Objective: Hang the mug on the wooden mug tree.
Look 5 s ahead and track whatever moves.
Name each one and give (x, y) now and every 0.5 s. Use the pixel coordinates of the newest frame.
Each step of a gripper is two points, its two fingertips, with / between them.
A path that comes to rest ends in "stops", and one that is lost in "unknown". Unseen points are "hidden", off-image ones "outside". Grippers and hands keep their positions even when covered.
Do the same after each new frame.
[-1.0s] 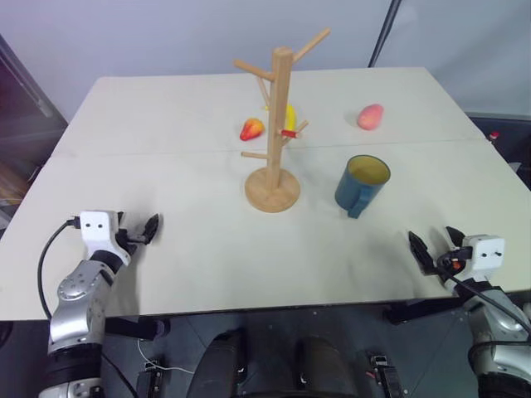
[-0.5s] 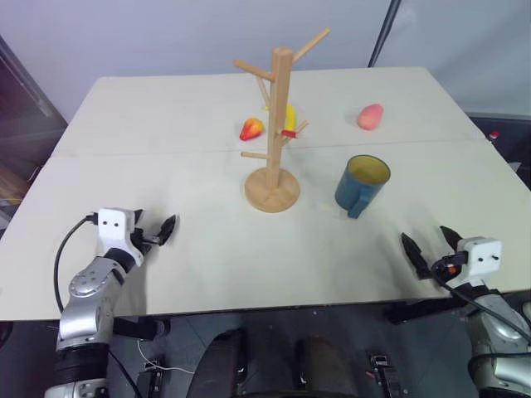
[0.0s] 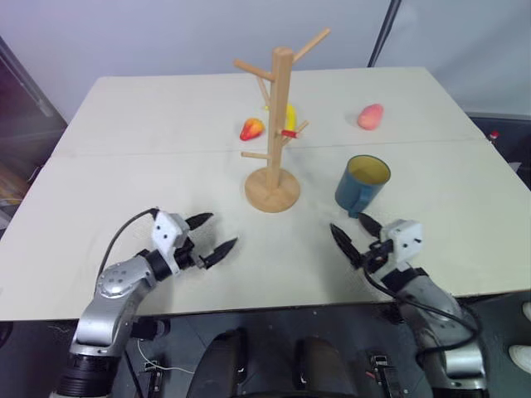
blue mug with yellow interior: (363, 184) (363, 184) (365, 183) (369, 185) (371, 185) (371, 185) (373, 185) (369, 189) (337, 196) (302, 174) (285, 164)
left gripper: (213, 214)/(237, 238) (249, 221)/(269, 256) (265, 231)/(281, 272) (265, 230)/(280, 270) (267, 223)/(284, 264) (269, 224)/(286, 265) (271, 224)/(287, 264) (270, 222)/(288, 262) (259, 214)/(278, 252) (229, 187)/(252, 221) (219, 174)/(242, 207)
right gripper: (330, 223)/(358, 213) (335, 207)/(341, 206) (348, 208)/(353, 206) (365, 209)/(370, 207) (360, 219)/(376, 215) (372, 213)/(380, 211) (385, 206)/(388, 206) (383, 203)/(387, 202) (361, 186)/(366, 183) (324, 150)/(328, 145) (304, 137)/(308, 132)

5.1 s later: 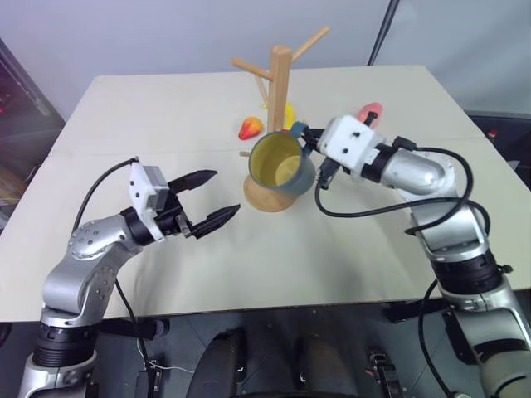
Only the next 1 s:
blue mug with yellow interior: (282, 163) (274, 164) (293, 163)
left gripper: (217, 172)/(241, 205) (218, 169)/(242, 202) (211, 163)/(236, 192)
right gripper: (301, 135)/(304, 130) (289, 140)/(295, 130) (324, 133)/(341, 109)

